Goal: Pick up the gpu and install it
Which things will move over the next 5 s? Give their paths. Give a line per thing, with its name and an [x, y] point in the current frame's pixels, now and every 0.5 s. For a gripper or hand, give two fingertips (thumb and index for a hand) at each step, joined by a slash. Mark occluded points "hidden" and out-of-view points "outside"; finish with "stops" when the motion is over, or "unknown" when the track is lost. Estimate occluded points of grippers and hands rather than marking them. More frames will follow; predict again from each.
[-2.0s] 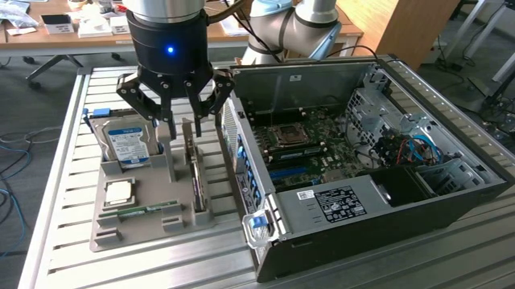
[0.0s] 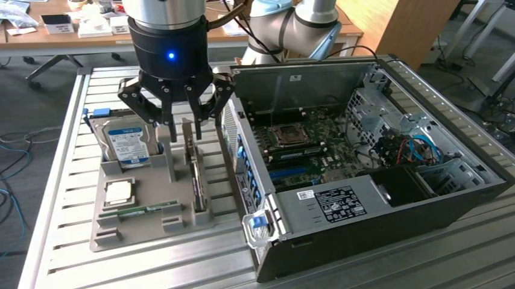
gripper: [198, 137]/[175, 139] [198, 137]/[175, 139] [198, 139]/[176, 141] [198, 141]/[176, 143] [198, 143]/[177, 145] [198, 144]/[177, 146] [198, 144]/[177, 146] [198, 146]/[177, 148] stops

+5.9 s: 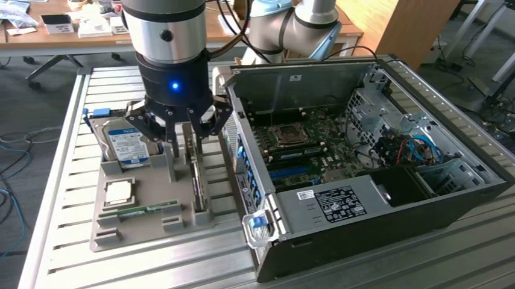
gripper: [199, 152]/[178, 155] [199, 152]/[178, 155] [199, 153]/[178, 155] [199, 155]/[178, 157] [199, 156]/[179, 158] [199, 157]/[179, 159] [199, 157]/[179, 159] [199, 159]/[179, 161] [200, 162]/[180, 164] stops

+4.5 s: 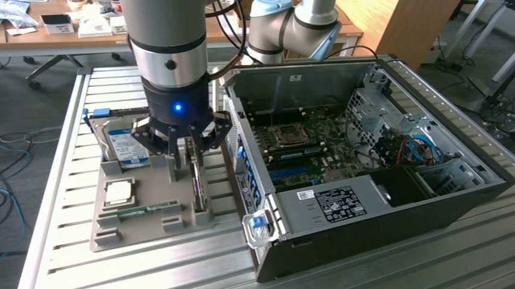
gripper: [200, 164]/[180, 166] [202, 164]/[183, 167] [203, 166]/[184, 168] [203, 167]/[184, 170] [203, 167]/[184, 170] [203, 169]/[184, 171] [204, 170]/[185, 172] [205, 173]/[186, 175] stops

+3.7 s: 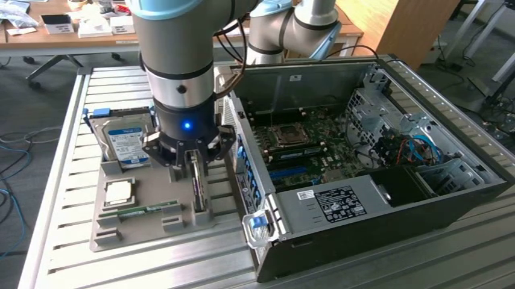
human hand: outside outside outside outside outside [492, 35]/[501, 39] [495, 51]/[499, 58] outside outside outside outside

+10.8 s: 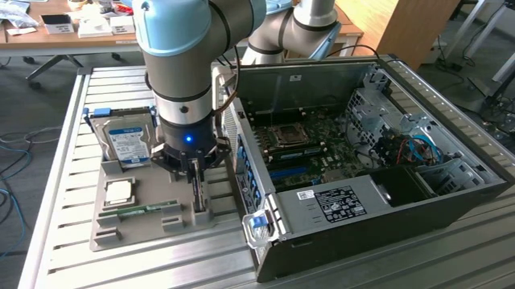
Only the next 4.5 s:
graphics card: [196, 171] [196, 171] [196, 171] [196, 170] [195, 169] [195, 167] [194, 163] [194, 159] [193, 156] [193, 153]
gripper: [201, 179]/[192, 180] [201, 179]/[192, 180] [201, 179]/[192, 180] [201, 179]/[192, 180] [201, 178]/[191, 179] [200, 175]/[191, 176] [200, 172]/[191, 173] [200, 168]/[190, 170] [200, 166]/[190, 167] [200, 162]/[190, 163]

